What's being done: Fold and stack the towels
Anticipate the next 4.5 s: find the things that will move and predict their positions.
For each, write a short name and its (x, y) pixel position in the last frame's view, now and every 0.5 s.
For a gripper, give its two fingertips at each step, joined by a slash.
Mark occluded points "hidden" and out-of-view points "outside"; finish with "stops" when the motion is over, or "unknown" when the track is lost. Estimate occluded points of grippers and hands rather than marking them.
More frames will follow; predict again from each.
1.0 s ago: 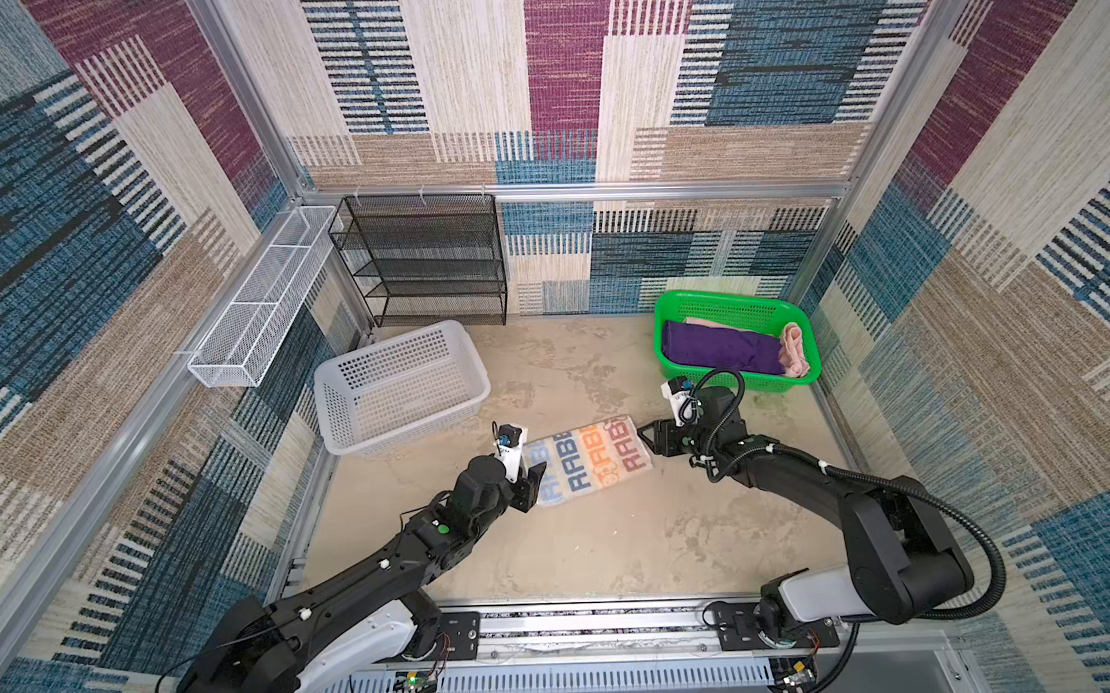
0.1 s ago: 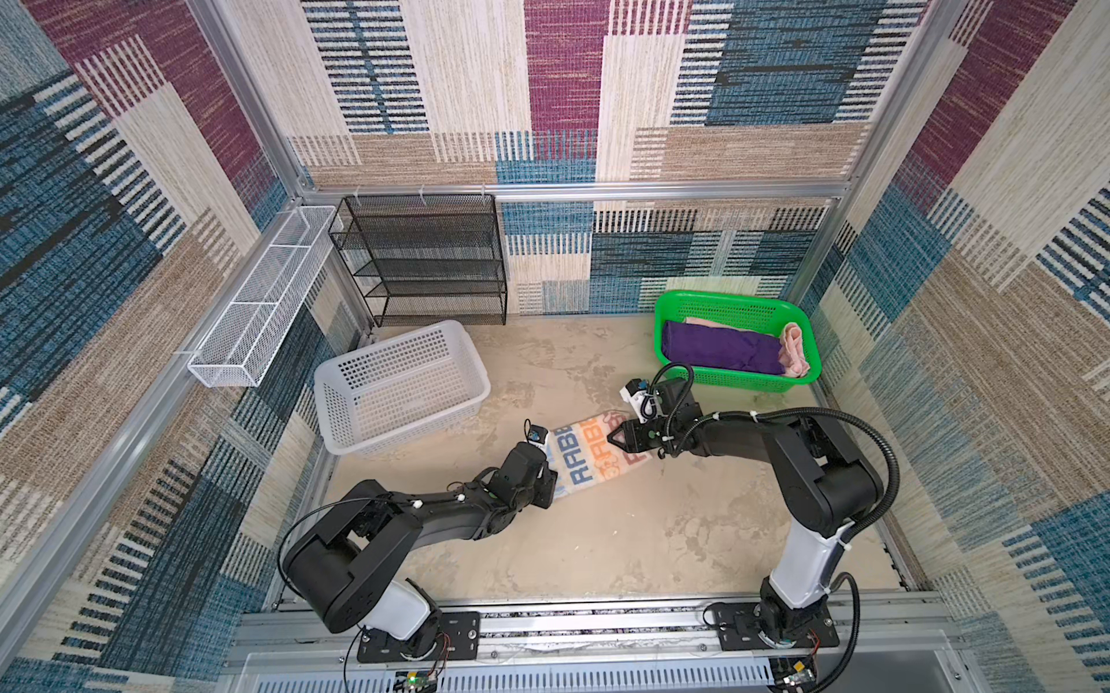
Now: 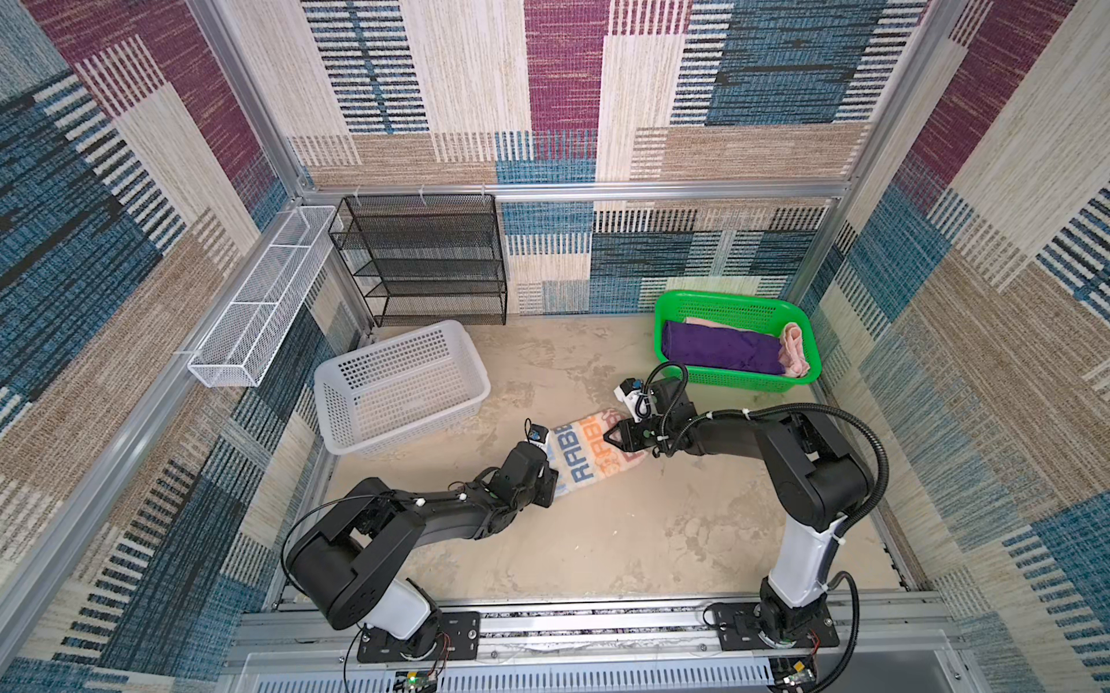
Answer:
towel with colorful lettering: (588, 454) (614, 396) (648, 343) (699, 333) (717, 346) stops
robot's left gripper: (537, 471)/(557, 477) (530, 467)/(560, 476) (526, 463)/(557, 472) (523, 465)/(554, 474) (523, 465)/(554, 475) (525, 462)/(557, 471) (504, 449)/(540, 457) (470, 443)/(508, 445) (441, 429)/(480, 431) (428, 425)/(465, 426)
robot's right gripper: (606, 441)/(615, 438) (609, 397)/(612, 396) (664, 321)/(667, 321) (726, 323)/(729, 324) (737, 341)/(754, 344) (747, 330)/(789, 337) (706, 362)/(747, 367) (678, 412)/(718, 408) (690, 405)/(733, 400) (709, 407)/(753, 405)

